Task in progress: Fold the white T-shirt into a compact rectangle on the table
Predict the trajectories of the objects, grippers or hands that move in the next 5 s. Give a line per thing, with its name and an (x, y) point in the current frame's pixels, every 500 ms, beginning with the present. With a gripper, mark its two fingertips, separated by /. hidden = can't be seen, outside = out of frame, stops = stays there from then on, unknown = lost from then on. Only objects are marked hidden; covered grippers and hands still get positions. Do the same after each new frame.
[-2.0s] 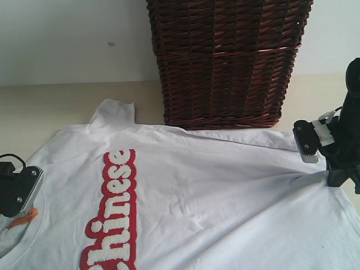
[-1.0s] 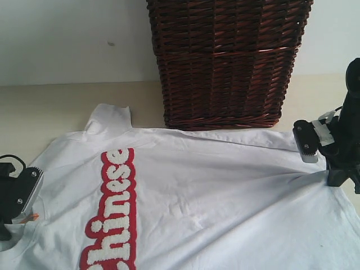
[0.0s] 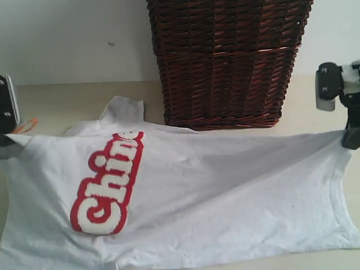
white T-shirt with red lettering: (163, 194) (163, 138) (163, 82) (167, 145) (161, 210) (144, 191) (145, 190) (145, 190) (147, 191) (151, 199) (163, 196)
robot's left gripper: (8, 135)/(9, 138) outside outside outside outside outside (12, 149)/(13, 149) outside outside outside (101, 181)/(97, 192)
robot's right gripper: (350, 144)/(350, 142) outside outside outside outside (322, 114)/(339, 96) (321, 117)/(322, 117) (318, 122)/(319, 122) (319, 118)/(319, 118) stops

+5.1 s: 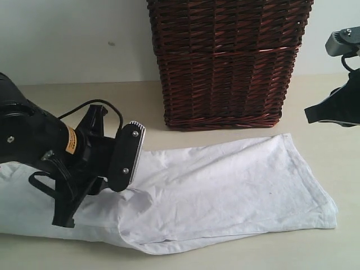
white T-shirt with red lettering: (166, 195) (168, 194) (168, 194) (168, 194) (168, 194) (168, 194) (168, 194) (168, 194) (167, 195) (124, 195) (100, 193)
robot's left gripper: (112, 165)/(106, 187) (93, 145)/(95, 173) (76, 168)/(76, 168) (102, 191)/(102, 191) (100, 146)/(106, 154) outside outside outside/(4, 180) (4, 203)/(26, 188) outside (21, 97)/(25, 96)
robot's right gripper: (318, 117)/(319, 117) (318, 116)/(319, 116) (319, 116)/(319, 116) (318, 116)/(319, 116) (320, 111)/(320, 111) (320, 112)/(320, 111) (341, 64)/(341, 64) outside outside outside outside

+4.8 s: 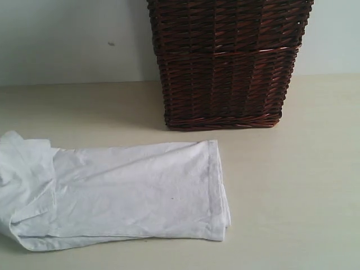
white T-shirt with red lettering: (62, 194) (157, 191) (161, 200) (165, 202) stops
robot's left gripper: outside (188, 140)/(192, 141) (199, 150)/(226, 172) (218, 219)/(218, 220) (236, 225)/(236, 225) (234, 210)/(234, 210) (166, 29)/(166, 30) outside outside (8, 237)/(8, 238) outside

